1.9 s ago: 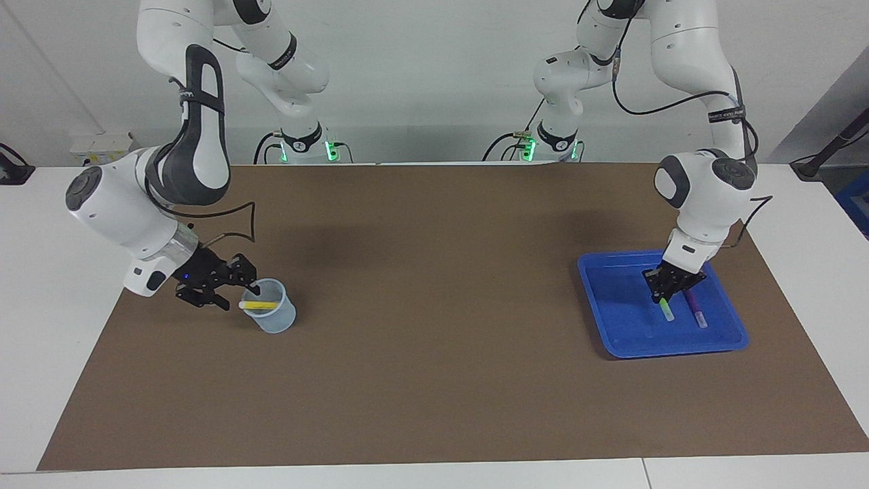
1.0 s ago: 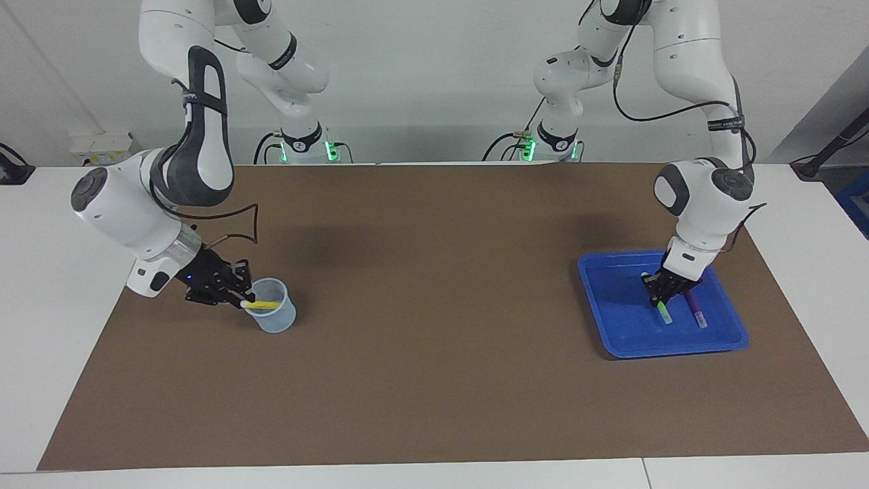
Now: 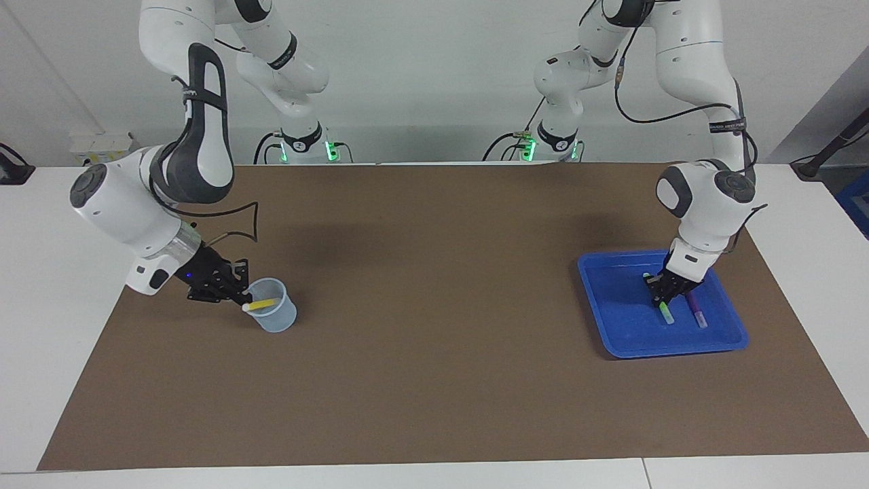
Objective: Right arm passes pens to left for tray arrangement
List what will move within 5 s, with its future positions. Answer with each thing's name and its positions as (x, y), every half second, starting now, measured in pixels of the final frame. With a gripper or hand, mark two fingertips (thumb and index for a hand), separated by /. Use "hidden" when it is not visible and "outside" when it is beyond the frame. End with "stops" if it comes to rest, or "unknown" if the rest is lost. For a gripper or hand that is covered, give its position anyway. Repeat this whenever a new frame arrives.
yellow pen: (262, 303) (266, 306) (267, 306) (267, 306) (269, 306) (269, 306) (269, 306) (269, 306) (263, 295) (248, 267) (316, 253)
human hand: outside outside outside outside outside outside outside (798, 95)/(790, 95) (802, 79)/(794, 78) (810, 81)/(801, 80) (802, 85)/(793, 83)
robot's left gripper: (657, 306)/(664, 305) (652, 306)/(670, 303) (648, 305)/(680, 301) (662, 305)/(700, 300) (657, 292)/(692, 285) (652, 284)/(688, 276) (636, 271)/(666, 261) (613, 262)/(636, 248) (596, 255)/(620, 239) (579, 236)/(596, 213) (573, 235)/(579, 204)
robot's right gripper: (245, 303)/(250, 301) (244, 305)/(256, 299) (248, 310)/(268, 300) (251, 313)/(268, 304) (254, 315)/(269, 308) (254, 315)/(266, 309) (255, 314)/(263, 311) (255, 314)/(263, 310) (248, 303)/(256, 299) (241, 273)/(249, 269) (280, 244)/(289, 240)

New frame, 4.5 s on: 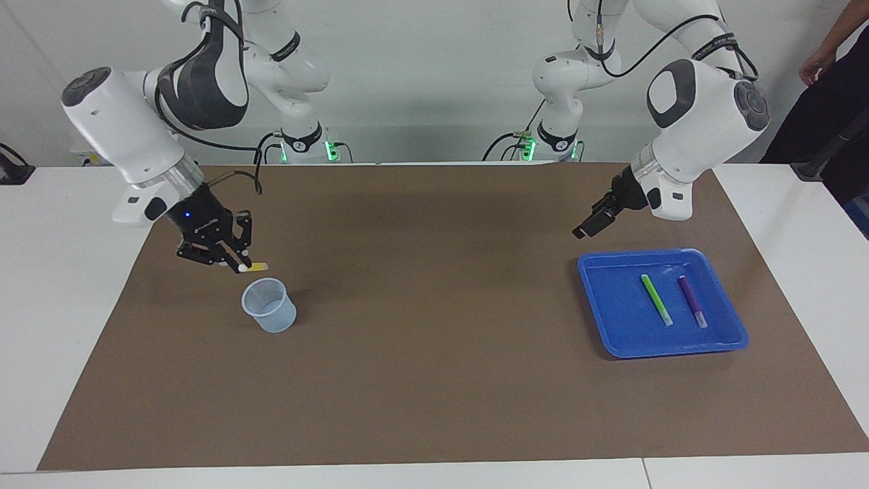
yellow pen: (247, 266) (319, 252) (391, 238) (468, 231) (489, 231) (489, 231) (489, 231) (489, 231) (490, 230) (494, 230) (500, 229)
human hand: (811, 82)/(801, 80) (802, 85)/(792, 83) (793, 89)/(784, 86) (779, 94)/(770, 92) (773, 102)/(763, 102) (794, 93)/(784, 93) (815, 87)/(805, 87) (828, 84)/(820, 85) stops
robot's left gripper: (579, 235)/(596, 212) (572, 234)/(578, 204) (559, 230)/(552, 194) (537, 223)/(524, 186) (524, 228)/(511, 192) (511, 234)/(498, 201) (507, 242)/(492, 212) (501, 244)/(489, 218) (490, 239)/(483, 224) (492, 238)/(488, 230) (498, 237)/(495, 230)
robot's right gripper: (241, 271)/(249, 267) (284, 243)/(293, 240) (377, 229)/(386, 227) (446, 235)/(453, 234) (469, 234)/(476, 234) (469, 234)/(476, 234) (469, 234)/(476, 234) (469, 234)/(476, 234) (469, 234)/(476, 234) (469, 233)/(477, 232) (432, 231)/(464, 231)

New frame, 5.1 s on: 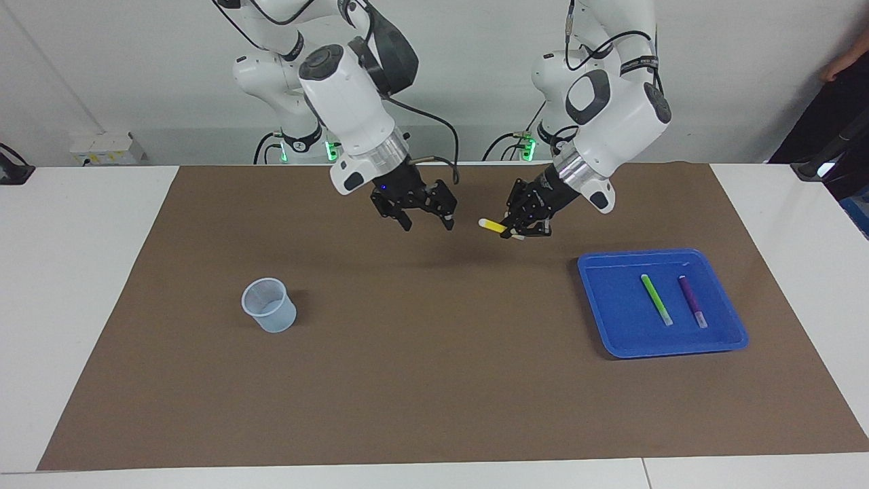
yellow pen: (501, 228) (555, 229) (589, 235) (615, 252) (625, 281) (622, 297) (614, 299) stops
robot's left gripper: (505, 238)/(503, 231) (554, 238)/(555, 233) (586, 240)/(591, 238) (611, 257)/(618, 256) (624, 290)/(631, 290) (617, 302)/(623, 301) (610, 302)/(617, 301) (615, 306)/(621, 305) (614, 307)/(622, 306) (609, 308)/(636, 303) (631, 304)/(669, 298)
robot's right gripper: (410, 228)/(448, 227) (318, 210)/(363, 203) (250, 187)/(297, 178) (229, 182)/(277, 174) (224, 182)/(272, 174) (223, 178)/(271, 171) (224, 174)/(272, 167) (224, 174)/(272, 167) (224, 174)/(271, 167) stops

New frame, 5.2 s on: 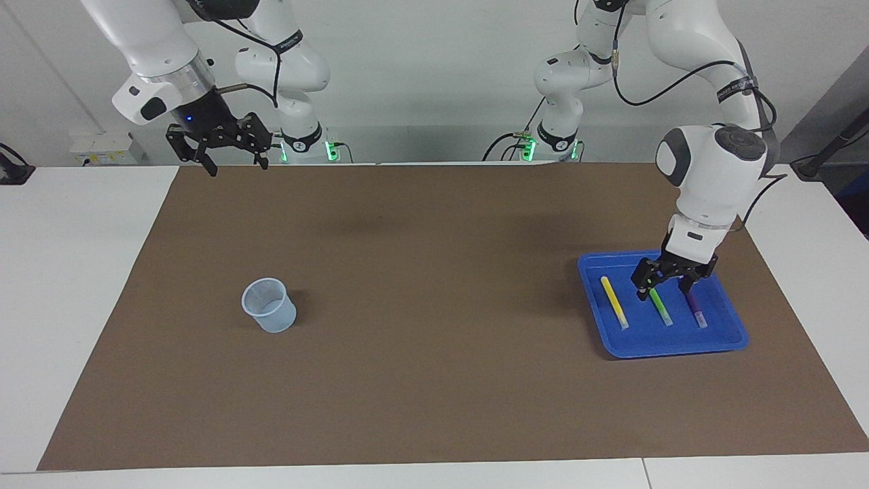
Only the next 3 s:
robot's left gripper: (644, 298)/(683, 291) (660, 269)/(702, 261) (660, 209)/(702, 201) (654, 172)/(698, 164) (657, 173)/(701, 167) (668, 177)/(712, 170) (672, 178)/(716, 170)

